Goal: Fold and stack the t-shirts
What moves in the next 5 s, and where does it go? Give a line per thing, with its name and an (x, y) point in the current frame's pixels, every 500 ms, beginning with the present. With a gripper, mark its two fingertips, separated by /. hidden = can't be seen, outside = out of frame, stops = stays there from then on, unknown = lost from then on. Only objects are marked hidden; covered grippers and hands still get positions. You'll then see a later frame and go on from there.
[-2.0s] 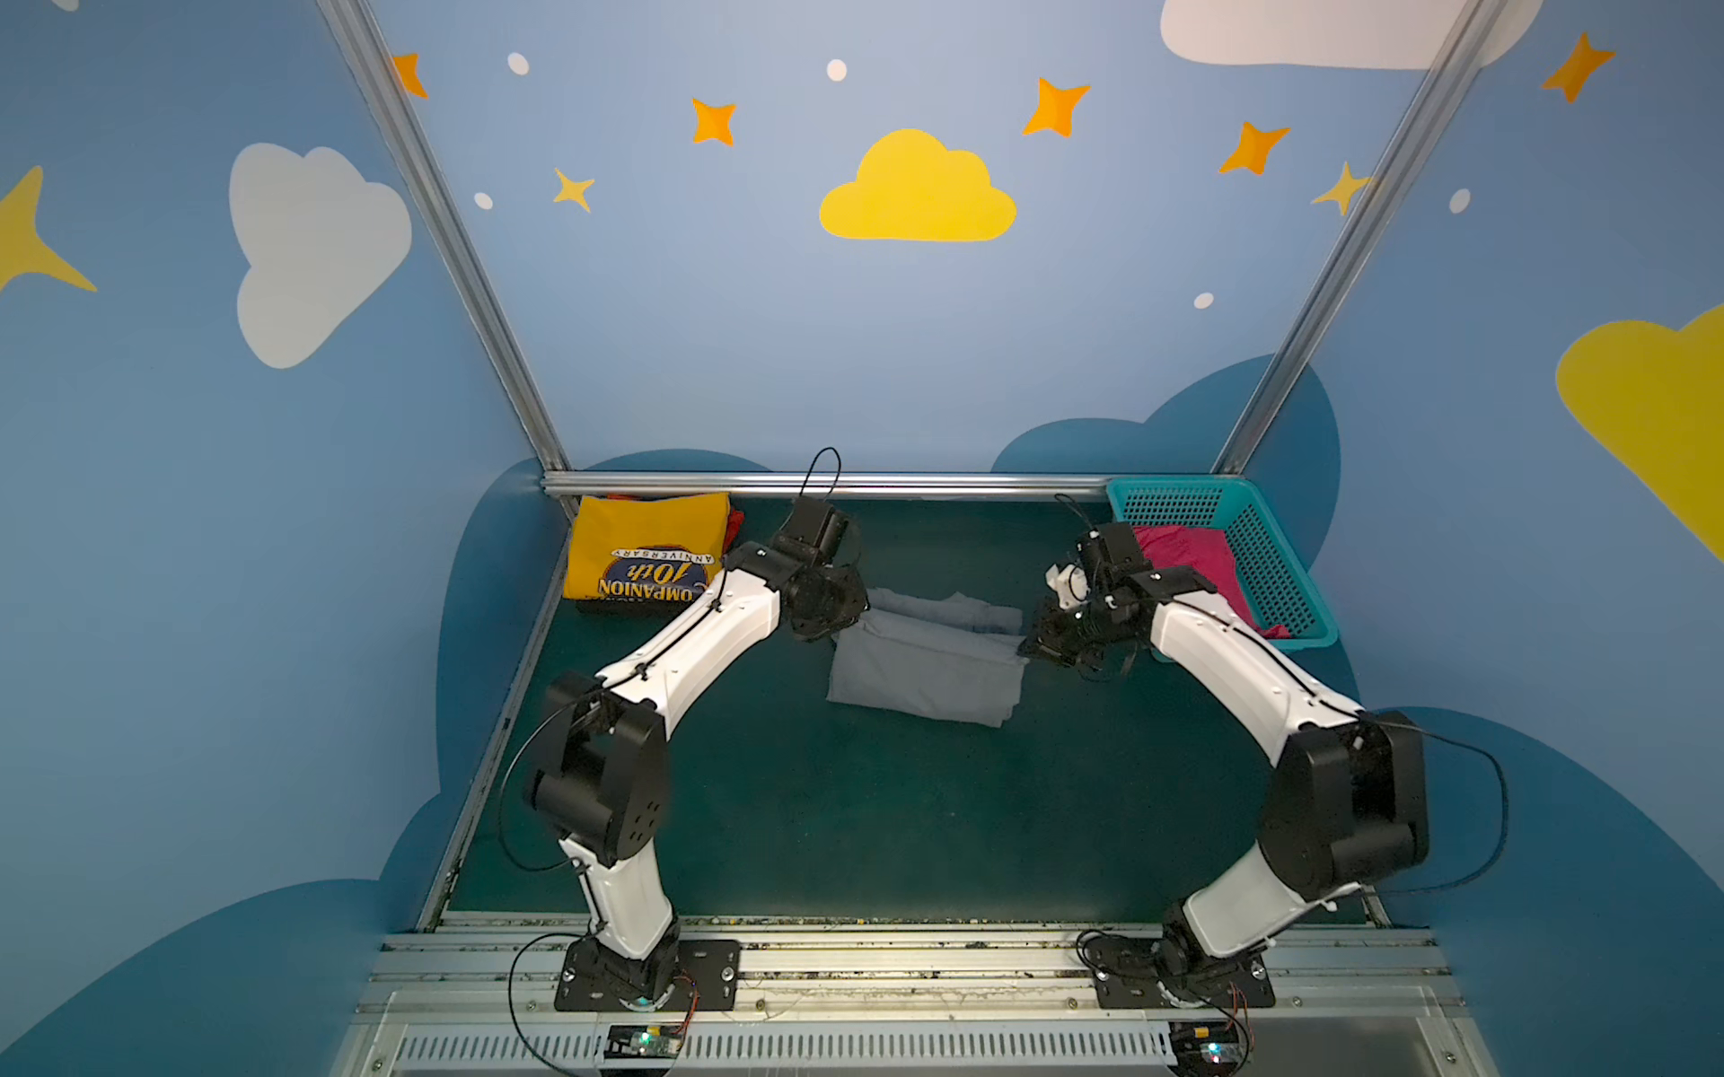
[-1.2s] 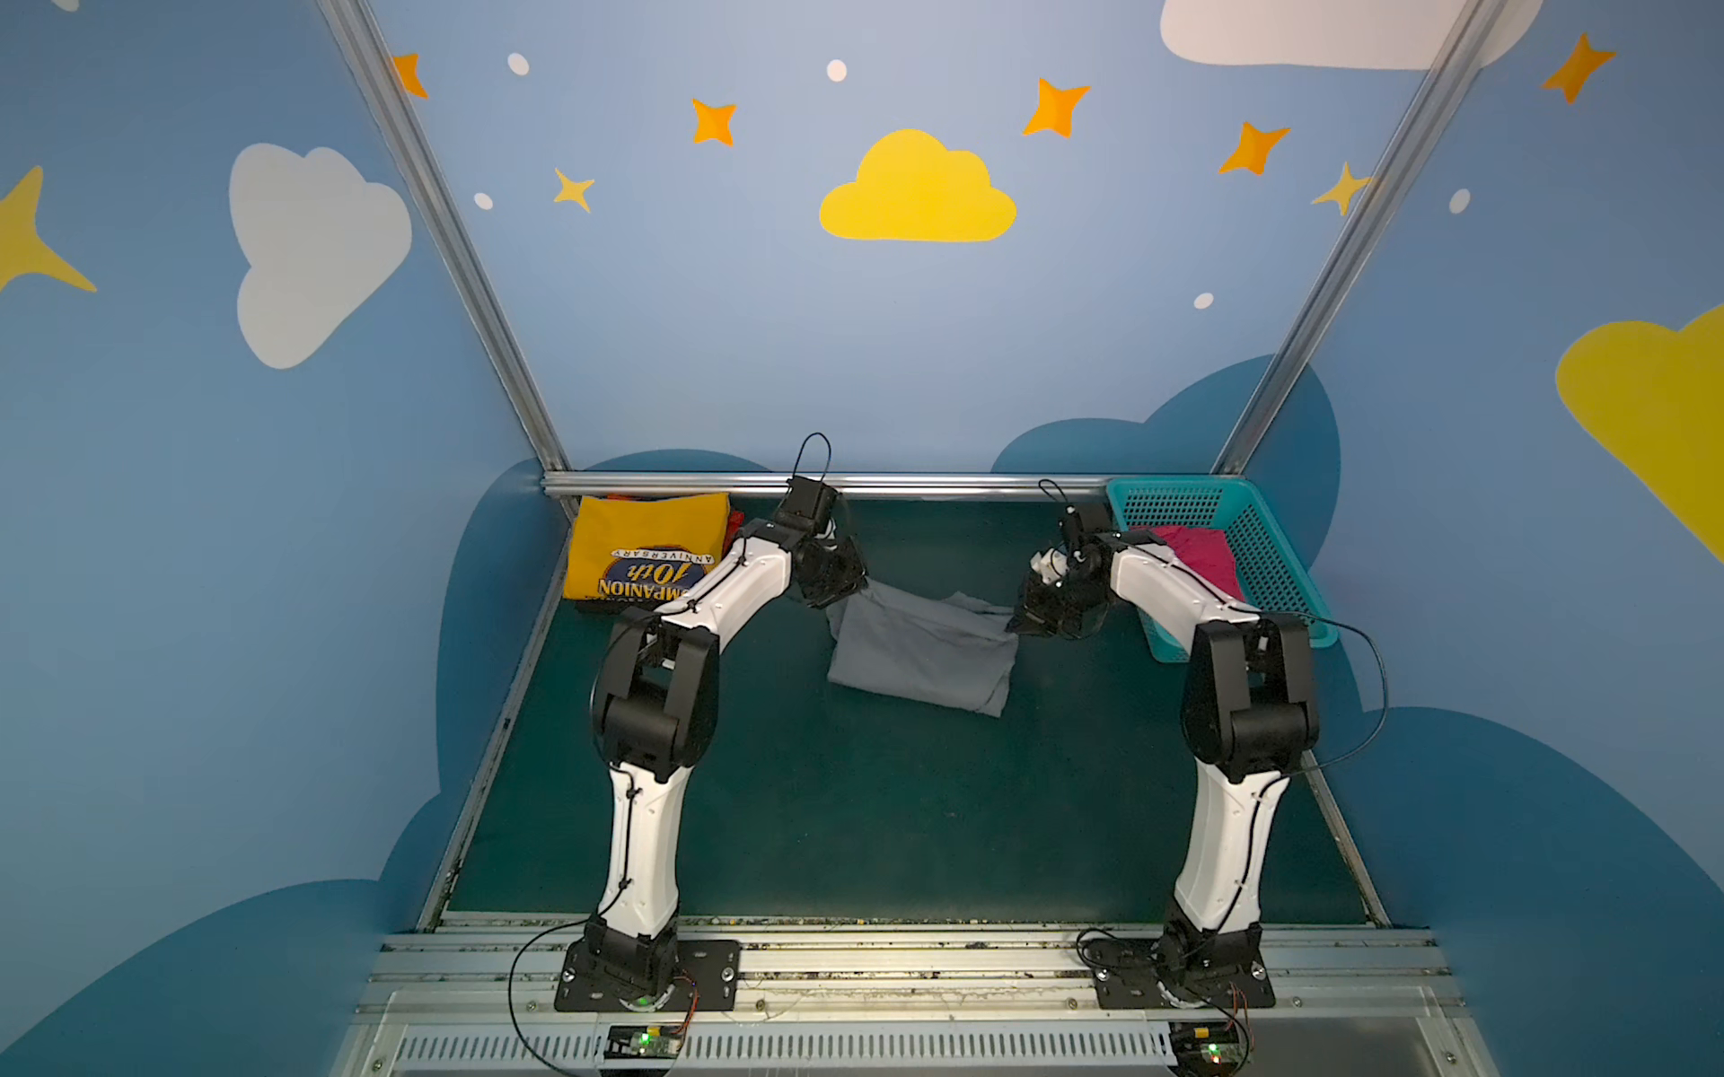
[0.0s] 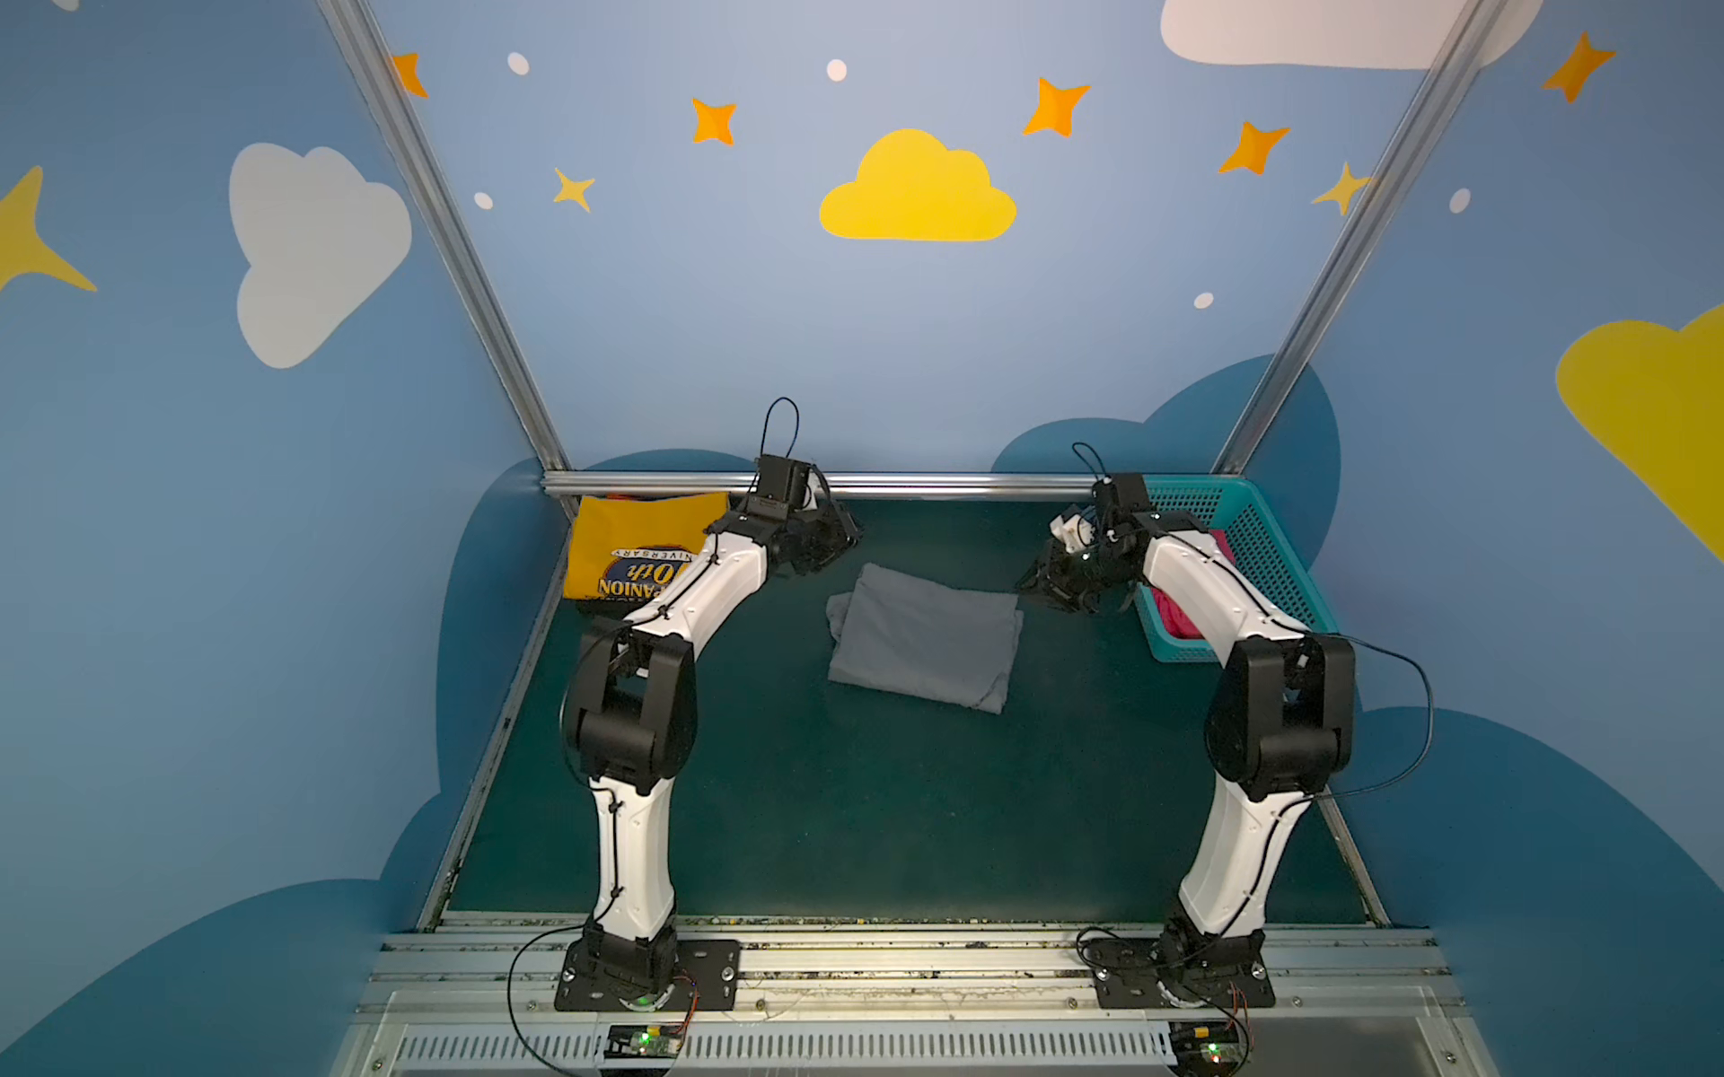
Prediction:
robot's left gripper: (846, 545)/(869, 532) (883, 591)/(895, 582) (866, 590)/(875, 582) (841, 565)/(866, 550) (828, 687)/(864, 677) (829, 683)/(860, 675) (846, 676)/(849, 675) (841, 675)/(841, 675) (823, 688)/(853, 680) (809, 647)/(857, 634) (831, 638)/(872, 619)
robot's right gripper: (1014, 589)/(1025, 597) (973, 641)/(973, 641) (982, 654)/(982, 654) (995, 630)/(1009, 637) (1013, 713)/(1037, 724) (999, 688)/(1023, 698) (1000, 697)/(1001, 697) (1012, 697)/(1012, 697) (1006, 695)/(1029, 703) (997, 656)/(1028, 668) (986, 654)/(1014, 670)

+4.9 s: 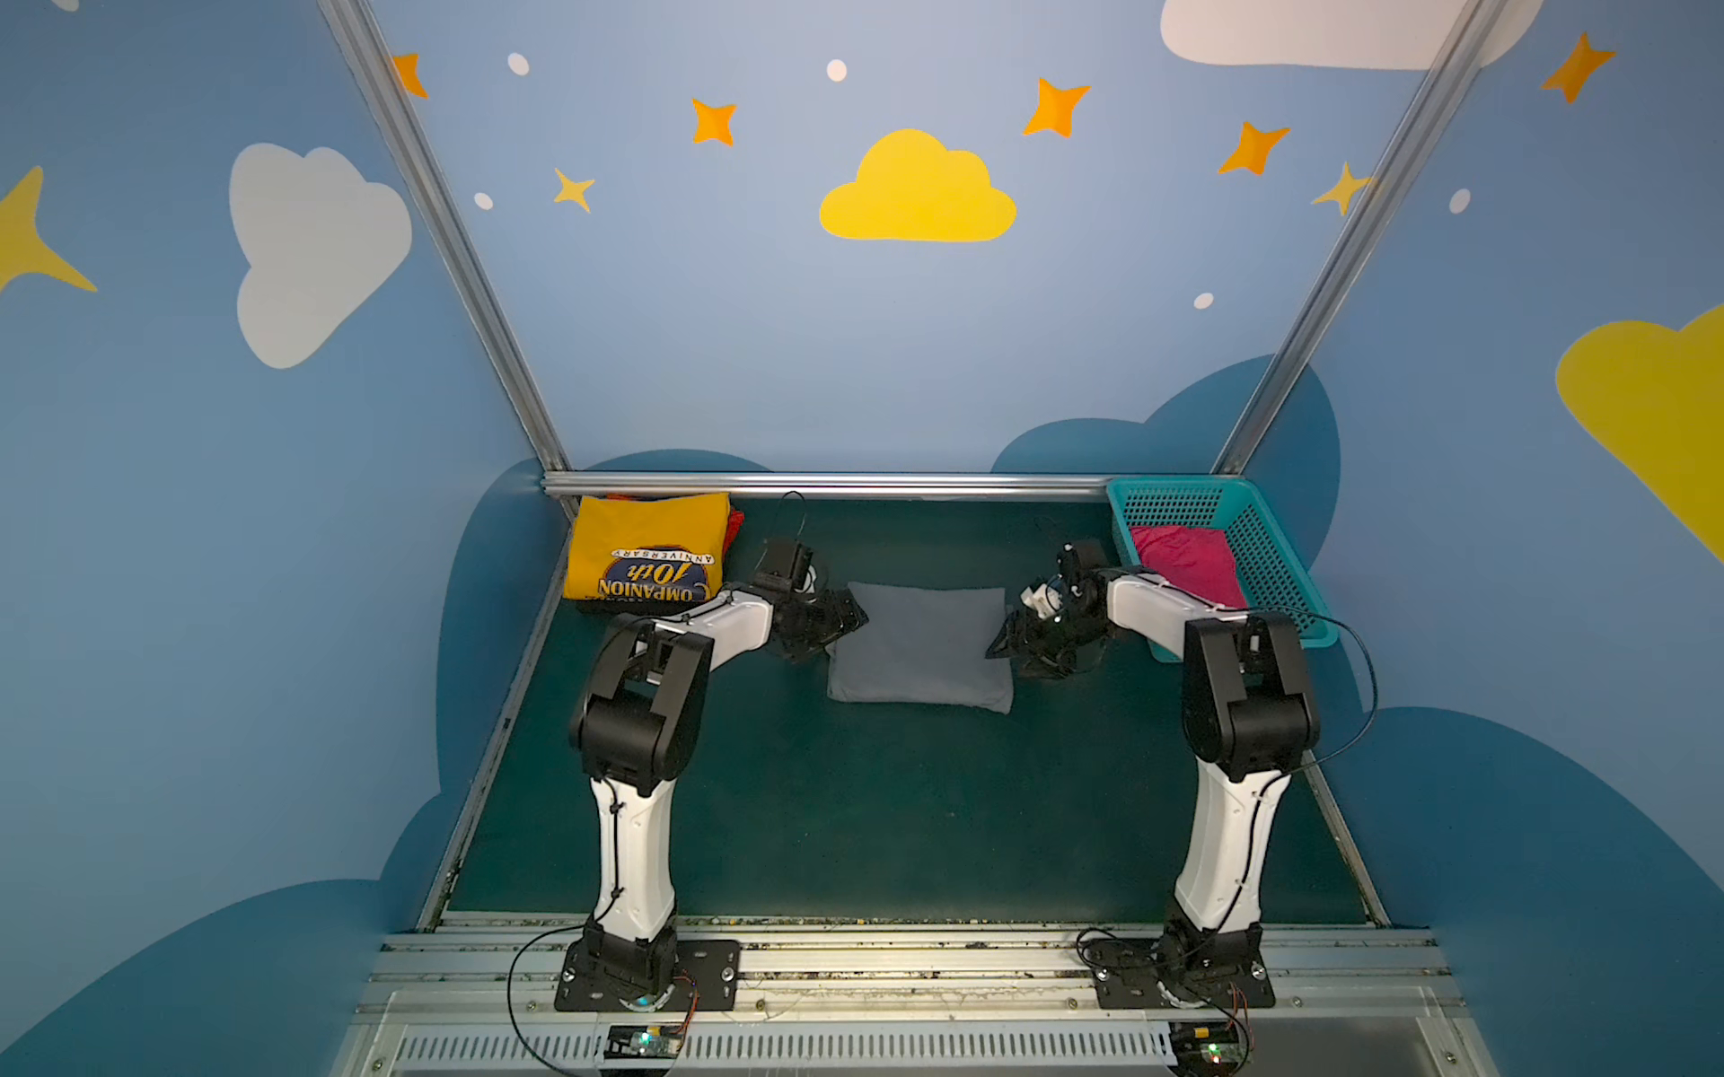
gray t-shirt: (921, 646) (925, 645) (930, 644) (932, 651) (881, 649) (820, 626) (781, 594) (718, 547) (686, 518) (679, 503) (667, 525)
robot's left gripper: (826, 641)/(869, 622) (861, 634)/(894, 618) (879, 632)/(893, 625) (881, 635)/(884, 634) (830, 631)/(833, 630) (769, 601)/(772, 601) (740, 541)/(743, 541) (695, 471)/(699, 472) (652, 464)/(656, 464) (655, 448)/(659, 448) (627, 467)/(630, 467)
robot's right gripper: (988, 655)/(1016, 671) (976, 648)/(996, 663) (967, 649)/(984, 662) (975, 650)/(1002, 669) (1025, 643)/(1056, 662) stops

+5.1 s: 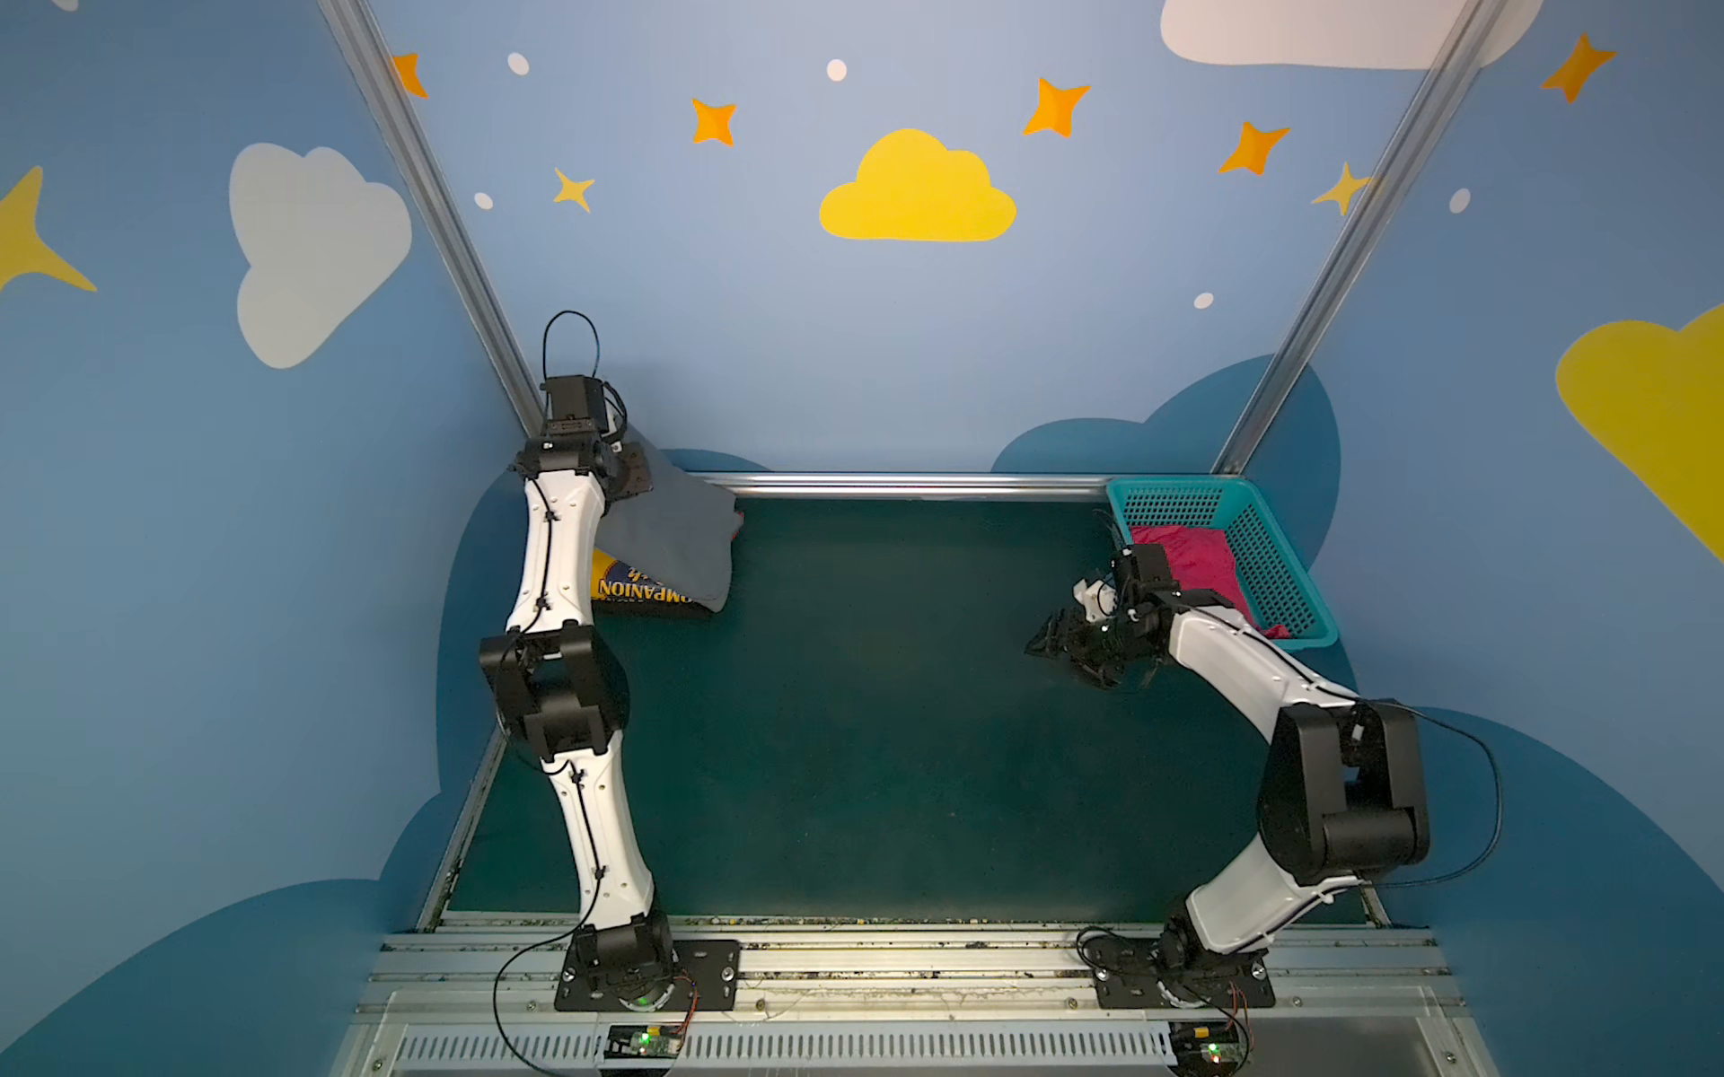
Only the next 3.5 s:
robot's left gripper: (624, 476)/(627, 476) (580, 513)/(625, 503) (538, 487)/(605, 471) (601, 579)/(673, 562) (622, 671)/(689, 656) (644, 676)/(708, 668) (643, 657)/(706, 648) (643, 657)/(706, 648)
robot's right gripper: (1028, 649)/(1059, 667) (1032, 656)/(1065, 673) (1045, 645)/(1083, 662) (1123, 642)/(1178, 663) (1104, 656)/(1160, 661) (1083, 662)/(1139, 660) stops

